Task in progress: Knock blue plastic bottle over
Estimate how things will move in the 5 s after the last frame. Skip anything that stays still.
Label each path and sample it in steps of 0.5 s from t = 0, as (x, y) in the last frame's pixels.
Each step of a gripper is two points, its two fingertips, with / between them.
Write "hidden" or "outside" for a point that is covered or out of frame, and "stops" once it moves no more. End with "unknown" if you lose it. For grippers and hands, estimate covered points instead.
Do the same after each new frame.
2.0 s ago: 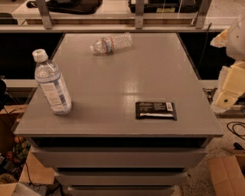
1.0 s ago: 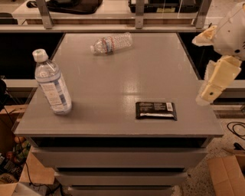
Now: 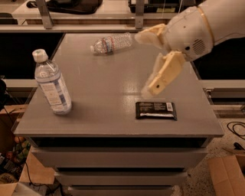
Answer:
blue plastic bottle with white cap: (53, 84) (53, 84) (53, 84) (53, 84) (53, 84) (53, 84) (53, 84) (47, 88) (43, 90) stops
robot gripper with yellow fingers: (145, 94)/(136, 38) (144, 94)/(135, 36) (135, 96)/(129, 42) (113, 103)/(113, 53) (90, 106)/(96, 58) (67, 109)/(76, 60) (46, 111)/(57, 62) (32, 103)/(43, 71) (26, 98)/(36, 76) (26, 96)/(35, 77) (26, 96)/(35, 77)

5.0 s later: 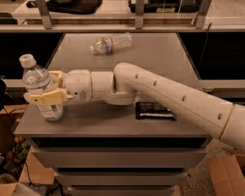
blue plastic bottle with white cap: (41, 90) (33, 82) (24, 74) (19, 67) (20, 64) (20, 60) (31, 56) (47, 51) (63, 52) (76, 61) (81, 72)
robot gripper with yellow fingers: (26, 96)/(35, 77) (16, 90)/(23, 71) (6, 85)/(10, 65) (1, 80)/(3, 61) (3, 77)/(6, 59) (5, 74)/(9, 58) (17, 70)/(20, 55) (34, 65)/(37, 50) (52, 64)/(55, 49) (65, 73)/(68, 57) (71, 83)/(73, 68)

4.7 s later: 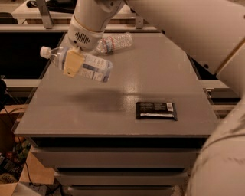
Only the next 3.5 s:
blue plastic bottle with white cap: (79, 64) (82, 75) (82, 82) (81, 86) (80, 87) (81, 87) stops
robot gripper with yellow fingers: (68, 76)/(71, 60) (72, 87)/(74, 71) (73, 95)/(75, 78) (72, 99)/(74, 82) (71, 100)/(73, 83) (67, 105)/(74, 75) (67, 105)/(74, 71) (67, 103)/(74, 70)

